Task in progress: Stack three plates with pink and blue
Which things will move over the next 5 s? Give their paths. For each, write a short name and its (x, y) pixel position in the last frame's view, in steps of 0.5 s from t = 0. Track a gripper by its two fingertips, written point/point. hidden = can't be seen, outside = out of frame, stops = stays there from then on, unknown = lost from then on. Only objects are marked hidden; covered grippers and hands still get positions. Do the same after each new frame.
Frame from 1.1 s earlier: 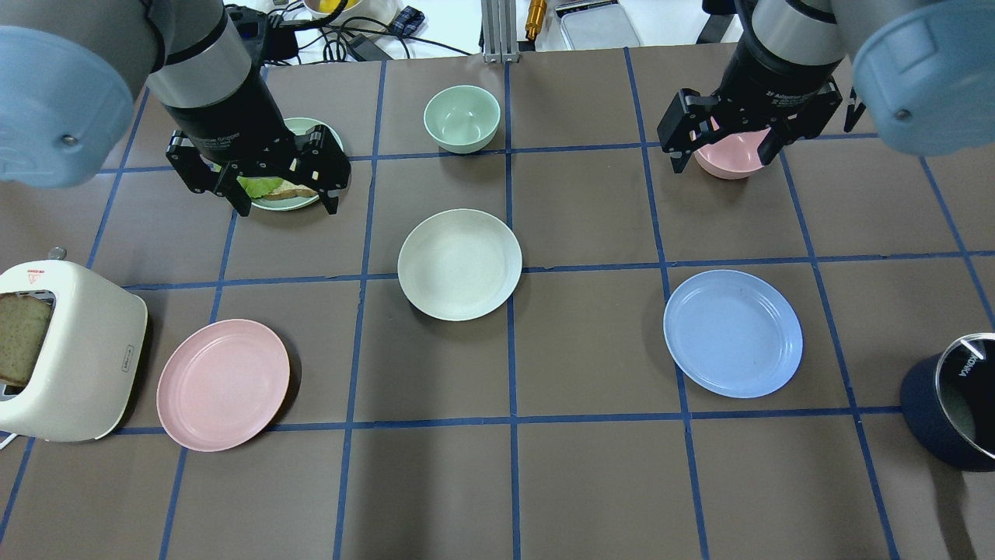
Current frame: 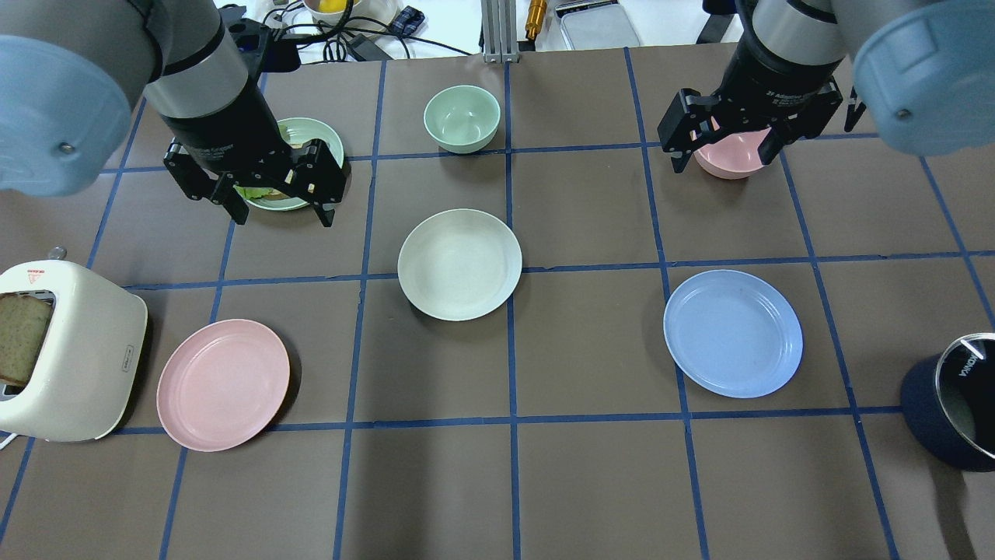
pink plate: (222, 384) (222, 384) (222, 384) (222, 384) (222, 384) (233, 376) (281, 306) (369, 260) (428, 246) (450, 258) (457, 262)
blue plate: (732, 333) (732, 333) (732, 333) (732, 333) (732, 333) (732, 333) (732, 333) (726, 329) (732, 311) (747, 282) (736, 261)
robot's left gripper: (249, 221)/(328, 222) (265, 295)/(333, 294) (256, 345)/(317, 352) (259, 380)/(315, 386) (276, 392)/(308, 395) (298, 381)/(300, 382) (339, 304)/(342, 305) (429, 239)/(432, 239) (499, 230)/(501, 230) (505, 250)/(509, 250) (495, 240)/(526, 239)
robot's right gripper: (678, 165)/(758, 159) (679, 165)/(758, 159) (714, 189)/(790, 189) (749, 252)/(814, 256) (754, 295)/(813, 299) (771, 317)/(828, 325) (765, 330)/(809, 337) (776, 331)/(787, 333) (791, 316)/(794, 316) (816, 279)/(819, 279) (811, 258)/(814, 258)

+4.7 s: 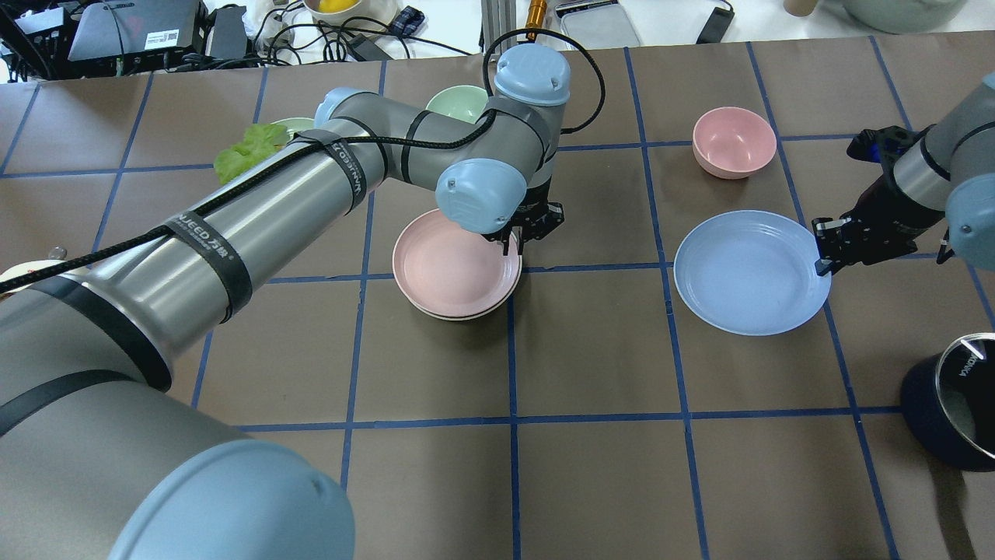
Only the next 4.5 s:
blue plate: (752, 272) (723, 251) (631, 236) (536, 235) (462, 240) (461, 247) (459, 254) stops
robot's left gripper: (505, 249)/(515, 249) (478, 224)/(527, 222) (371, 190)/(439, 192) (293, 201)/(372, 196) (268, 183)/(344, 172) (256, 195)/(335, 184) stops
robot's right gripper: (819, 270)/(822, 271) (794, 247)/(797, 248) (699, 239)/(702, 240) (595, 242)/(598, 243) (521, 252)/(523, 253) (515, 252)/(523, 255) (547, 200)/(590, 212) (648, 172)/(714, 179) (684, 175)/(764, 178) (687, 148)/(768, 148)

